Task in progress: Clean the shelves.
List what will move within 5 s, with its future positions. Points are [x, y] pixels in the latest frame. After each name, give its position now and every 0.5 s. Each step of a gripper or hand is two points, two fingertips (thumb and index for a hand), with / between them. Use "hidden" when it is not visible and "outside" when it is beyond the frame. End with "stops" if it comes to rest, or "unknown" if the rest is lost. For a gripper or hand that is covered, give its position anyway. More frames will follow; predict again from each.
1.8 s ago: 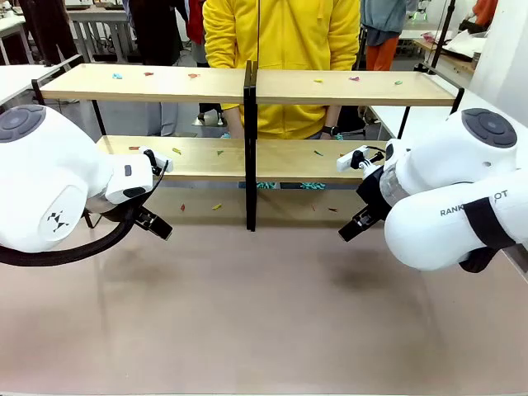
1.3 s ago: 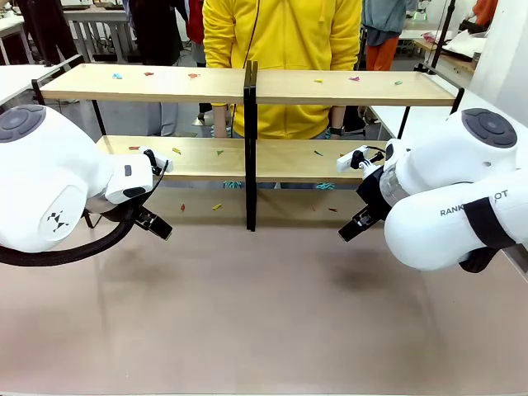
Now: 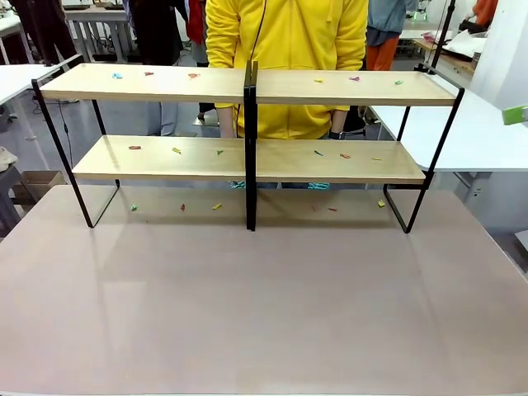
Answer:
turquoise microfiber duster: [322, 163] [318, 161] [298, 99] [277, 36] [292, 7] hidden hidden [322, 2] [329, 6] [335, 14] [338, 19]
hand on the right: [326, 154]/[328, 167] [328, 144]/[328, 159] [306, 86]/[307, 104] [283, 29]/[287, 49] outside outside [332, 0]/[324, 0] [322, 1]/[318, 6] [313, 11]/[315, 18] [314, 23]/[321, 31] [324, 30]/[333, 38]
robot's left gripper: outside outside outside [5, 106]/outside [38, 106]/[3, 87] [51, 70]/[7, 54] [47, 58]/[1, 45] [63, 81]/[20, 65] stops
robot's right gripper: outside/[500, 117] [493, 106]/[467, 117] [480, 112]/[455, 124] [472, 120]/[449, 134] [469, 130]/[448, 145] [471, 140]/[452, 153] [465, 142]/[448, 156] [466, 142]/[448, 156] [464, 141]/[447, 155] [462, 128]/[442, 139] [475, 113]/[451, 116]

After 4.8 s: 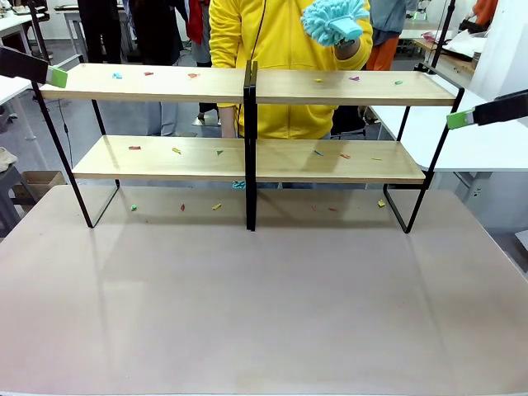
hand on the right: [323, 31]/[332, 38] [325, 29]/[335, 37] [326, 30]/[336, 38] [328, 31]/[336, 38] [328, 29]/[337, 37] [328, 29]/[337, 36] [328, 28]/[337, 35] [328, 27]/[337, 34] [328, 25]/[336, 32] [329, 44]/[336, 52] [332, 98]/[337, 108]
robot's right gripper: [472, 116]/[449, 120] [478, 108]/[454, 110] [485, 98]/[461, 98] [484, 100]/[460, 100] [411, 66]/[400, 28] [408, 82]/[392, 41] [349, 47]/outside [344, 35]/[336, 4] [342, 29]/[338, 10] [342, 28]/[340, 21] [383, 12]/[382, 4]

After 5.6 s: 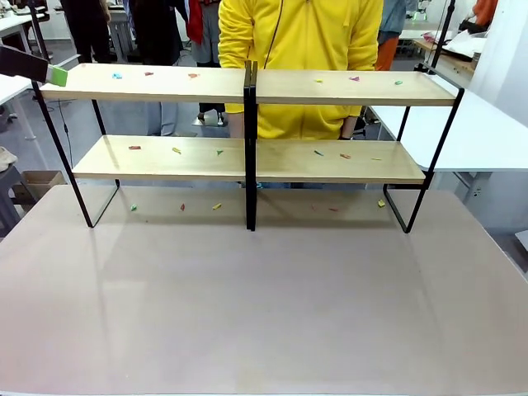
turquoise microfiber duster: hidden hidden hidden hidden [481, 111] [369, 268] [336, 307] [296, 305] [253, 291] [231, 262] [221, 238]
turquoise microfiber duster: [249, 167] hidden hidden [276, 156] [306, 125] [302, 81] [279, 26] [301, 30] [335, 48] [368, 56] [393, 61]
hand on the left: [246, 161]/[241, 174] [238, 177]/[233, 186] [236, 177]/[231, 186] [274, 138]/[270, 151] [297, 120]/[295, 133] [281, 98]/[292, 107] [261, 40]/[265, 54] [286, 28]/[286, 43] [323, 27]/[319, 43] [351, 30]/[347, 45] [372, 32]/[369, 47]
hand on the right: [336, 162]/[338, 176] [325, 178]/[327, 189] [323, 178]/[320, 188] [302, 146]/[299, 159] [315, 127]/[309, 139] [324, 103]/[315, 118] [345, 146]/[345, 160] outside outside outside [350, 155]/[353, 168]
robot's right gripper: outside outside outside outside outside [495, 308]/[495, 315] [464, 325]/[463, 333] [324, 334]/[320, 341] [313, 330]/[309, 336] [268, 299]/[264, 302] [260, 271]/[254, 274]

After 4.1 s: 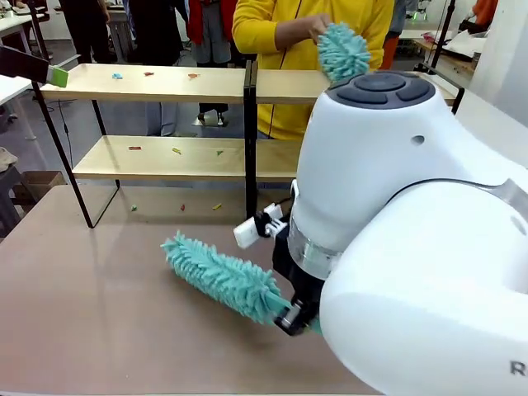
turquoise microfiber duster: [244, 289] [228, 256] [222, 236] [219, 227] [223, 218] [227, 217] [226, 220] [224, 215] [222, 210] stops
turquoise microfiber duster: [342, 52] [375, 57] [396, 62] [409, 62] [410, 45] [378, 78] [338, 136] hidden hidden hidden hidden
hand on the left: [330, 27]/[325, 43] [357, 30]/[352, 45] [375, 33]/[371, 47] [385, 34]/[381, 47] [377, 29]/[376, 41] [352, 66]/[351, 77] [327, 120]/[326, 130] outside outside outside outside
robot's right gripper: [306, 323]/[301, 329] [265, 296]/[263, 298] [258, 268]/[252, 271] [242, 258]/[236, 259] [239, 244]/[233, 245] [241, 253]/[236, 253] [242, 253]/[237, 254] [243, 250]/[238, 250] [226, 244]/[220, 244] [228, 244]/[222, 244] [235, 235]/[230, 235]

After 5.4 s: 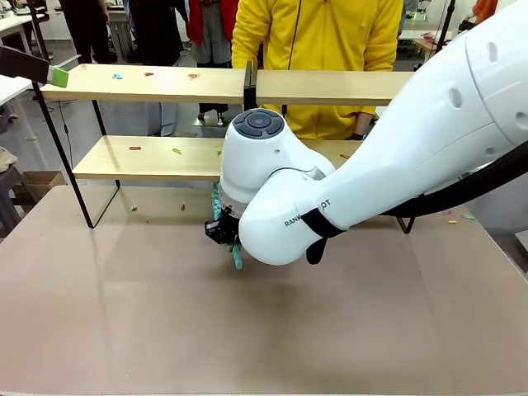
turquoise microfiber duster: [228, 216] [193, 221] [176, 223] [164, 225] [152, 226] [146, 245] [142, 251] [161, 223] [219, 234] [229, 242] [281, 194]
turquoise microfiber duster: hidden [304, 89] hidden hidden hidden hidden hidden [386, 147] hidden [354, 124] [290, 148]
green paper scrap: [134, 208] [134, 208] [127, 210] [119, 214] [111, 217] [73, 256] [24, 310] stops
red paper scrap: [182, 207] hidden hidden hidden hidden hidden hidden [96, 299] stops
hand on the left: [257, 85]/[252, 98] [269, 60]/[270, 73] [286, 62]/[287, 76] [304, 71]/[305, 86] [323, 81]/[323, 96] [328, 82]/[330, 97] [339, 86]/[341, 101] [350, 90]/[352, 105] [352, 95]/[355, 110] [322, 103]/[324, 119] [266, 142]/[260, 154]
hand on the right: [348, 155]/[350, 169] outside outside outside outside outside outside outside outside outside [354, 165]/[354, 178]
robot's right gripper: [235, 248]/[230, 248] [208, 253]/[203, 253] [189, 260]/[184, 260] [185, 257]/[180, 257] [185, 259]/[181, 260] [201, 263]/[198, 266] [212, 272]/[210, 277] [234, 246]/[231, 249] [297, 274]/[294, 278] [298, 279]/[295, 283] [335, 263]/[334, 266]

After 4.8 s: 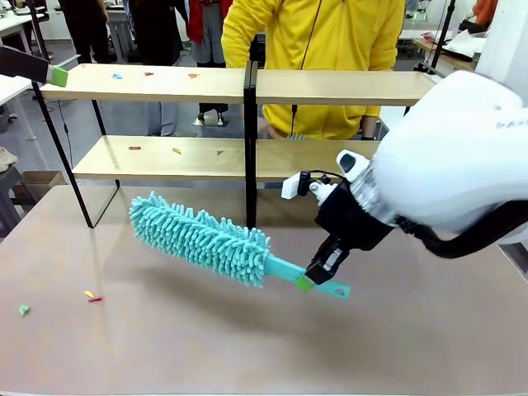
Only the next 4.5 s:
turquoise microfiber duster: [229, 247] [359, 116] hidden hidden hidden hidden hidden [440, 261] [468, 273] [495, 285]
turquoise microfiber duster: [290, 148] hidden hidden [244, 174] [257, 167] [269, 174] [280, 181] [298, 186] [326, 186] [355, 186]
hand on the left: [276, 132]/[271, 144] [251, 158]/[245, 171] [243, 171]/[240, 186] [243, 151]/[238, 166] [243, 118]/[240, 132] [267, 125]/[260, 138] [290, 131]/[280, 145] [310, 135]/[300, 149] [327, 135]/[320, 149] [344, 134]/[341, 150]
hand on the right: [361, 158]/[362, 172] [344, 174]/[342, 186] [344, 176]/[346, 188] [342, 172]/[342, 187] [341, 158]/[341, 173] [349, 153]/[350, 168] [357, 148]/[359, 162] [361, 145]/[365, 159] stops
robot's right gripper: [302, 281]/[300, 285] [470, 175]/[471, 177] outside outside outside outside outside [513, 262]/[514, 267] outside outside

